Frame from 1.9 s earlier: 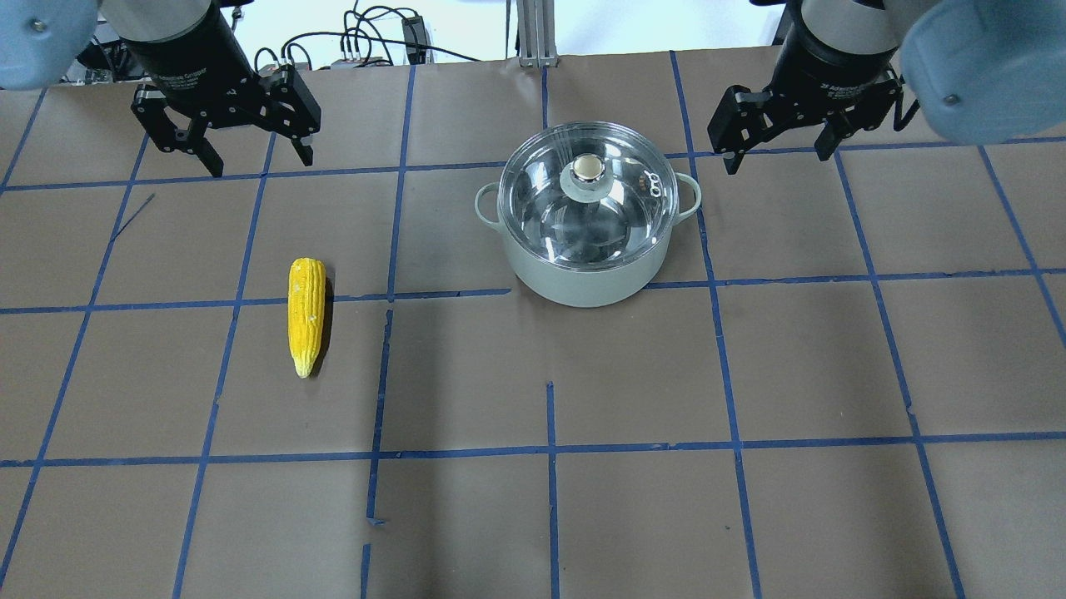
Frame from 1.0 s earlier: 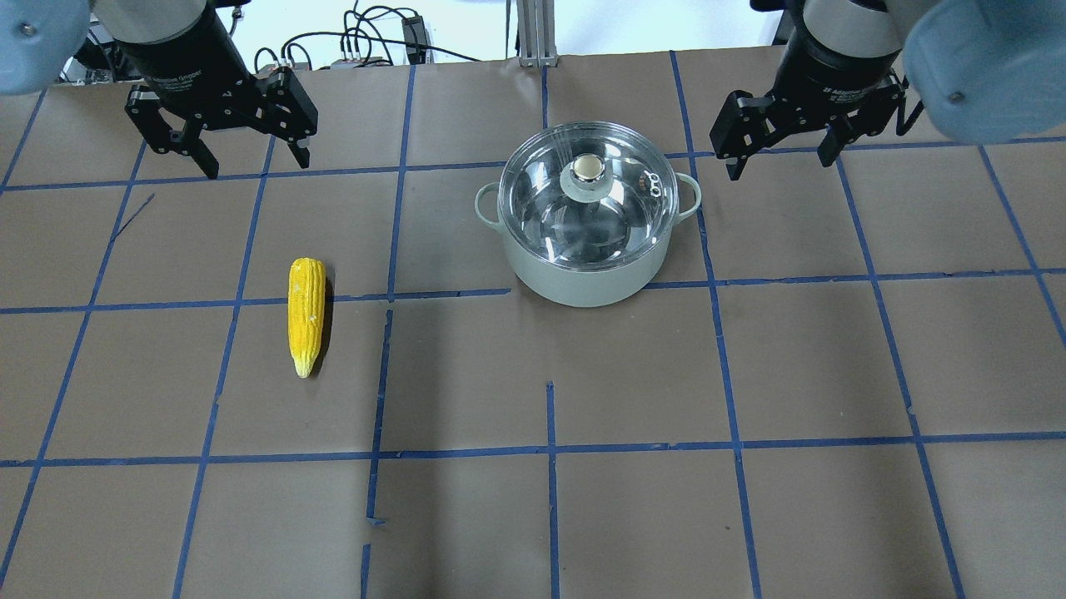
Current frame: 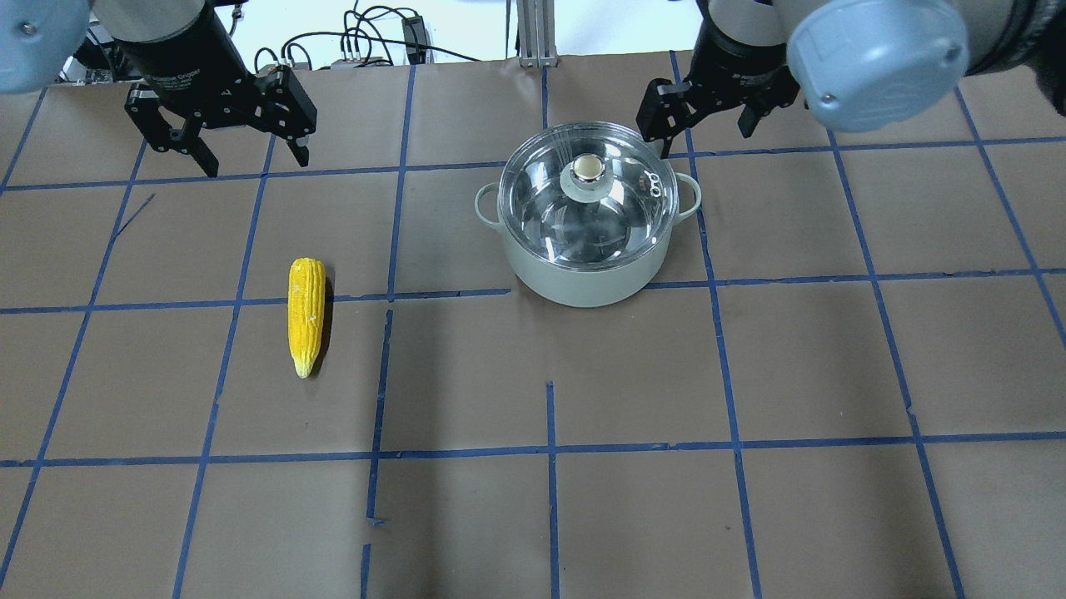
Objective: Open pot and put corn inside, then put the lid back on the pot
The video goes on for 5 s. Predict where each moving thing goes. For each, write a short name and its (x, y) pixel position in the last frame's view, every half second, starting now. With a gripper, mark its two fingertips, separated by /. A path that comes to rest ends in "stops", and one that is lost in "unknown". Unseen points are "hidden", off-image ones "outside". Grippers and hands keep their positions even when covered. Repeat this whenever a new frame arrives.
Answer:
glass pot lid: (588, 195) (588, 195) (588, 195) (588, 195) (588, 195) (588, 195) (588, 195) (589, 193) (597, 173) (635, 143) (727, 104)
robot's left gripper: (219, 171)/(302, 161) (216, 170)/(299, 160) (219, 167)/(301, 156) (221, 163)/(303, 152) (222, 165)/(304, 154) (221, 166)/(302, 156) (218, 166)/(300, 155) (215, 165)/(296, 153) (188, 160)/(272, 148) (172, 205)/(248, 192) (240, 260)/(301, 250)
robot's right gripper: (658, 152)/(734, 134) (578, 135)/(645, 119) (551, 153)/(614, 136) (554, 167)/(616, 149) (554, 172)/(616, 155) (555, 175)/(613, 158) (564, 176)/(600, 166) (567, 174)/(600, 165) (569, 157)/(602, 149) (600, 115)/(635, 107) (709, 68)/(747, 60)

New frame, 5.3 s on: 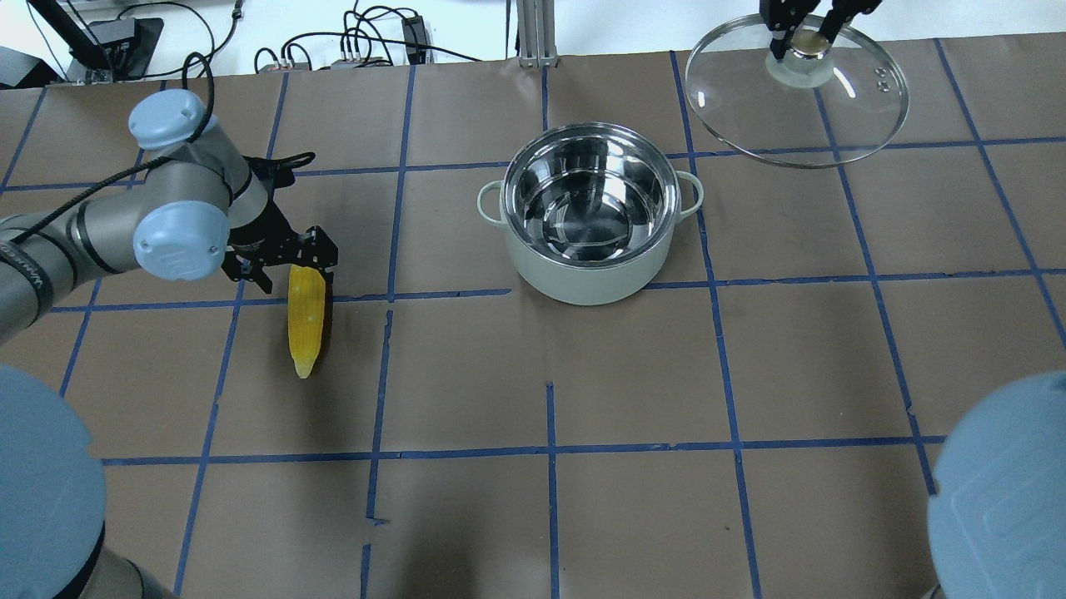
glass pot lid: (796, 92) (814, 96) (832, 100) (832, 101) (831, 101) (831, 101) (830, 106) (829, 108) (828, 108) (806, 109) (746, 121)
yellow corn cob: (306, 316) (306, 315) (305, 314) (359, 250) (414, 184) (516, 147) (569, 168) (586, 185) (587, 199) (583, 210) (583, 210)
robot's left gripper: (270, 285)/(326, 276) (287, 290)/(339, 283) (297, 288)/(328, 283) (298, 255)/(316, 252) (376, 165)/(395, 159) (499, 122)/(516, 113) (545, 149)/(560, 140) (560, 170)/(575, 162) (545, 170)/(587, 146) (506, 145)/(562, 114) (350, 105)/(420, 81)
robot's right gripper: (773, 57)/(813, 50) (806, 63)/(846, 58) (810, 65)/(851, 61) (810, 66)/(850, 61) (808, 67)/(849, 62) (808, 67)/(848, 62) (806, 73)/(846, 68) (806, 73)/(846, 69) (805, 73)/(845, 68) (790, 72)/(830, 68) (710, 77)/(750, 73)

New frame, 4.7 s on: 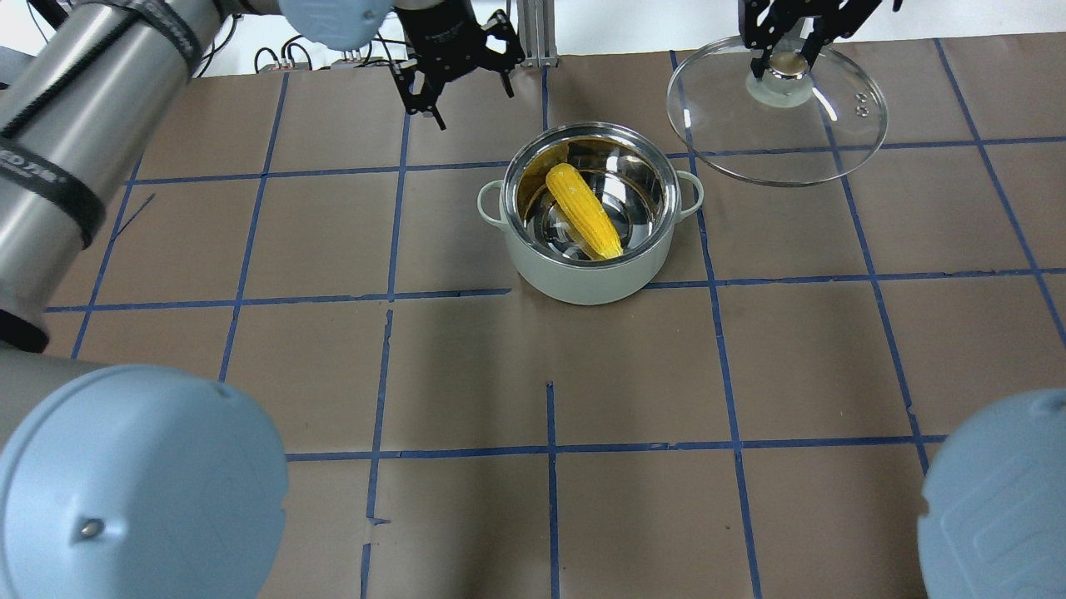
glass pot lid: (778, 110) (713, 131) (649, 153) (605, 173) (593, 181) (585, 187) stops
robot's left gripper: (443, 123)/(504, 93) (254, 94)/(336, 82) (150, 121)/(250, 111) (192, 158)/(280, 148) (199, 168)/(286, 158) (207, 174)/(294, 164) stops
robot's right gripper: (753, 75)/(793, 71) (672, 80)/(711, 75) (614, 118)/(651, 112) (581, 147)/(617, 141) (564, 157)/(598, 152) (559, 162)/(592, 158) (561, 166)/(595, 162) (563, 167)/(597, 163) (556, 168)/(607, 161) (561, 169)/(615, 161) (567, 169)/(621, 160)

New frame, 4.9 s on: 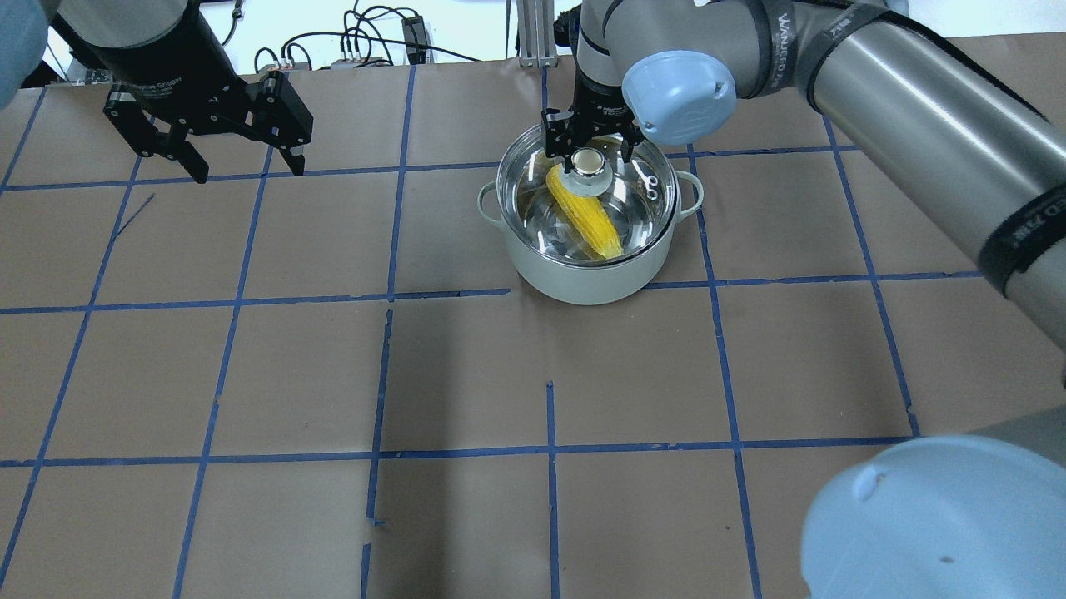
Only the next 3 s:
robot's right gripper: (566, 169)/(619, 161) (571, 169)/(624, 160) (568, 169)/(624, 159) (566, 131)/(632, 121) (642, 96)/(712, 86) (708, 92)/(784, 81) (714, 132)/(791, 121)

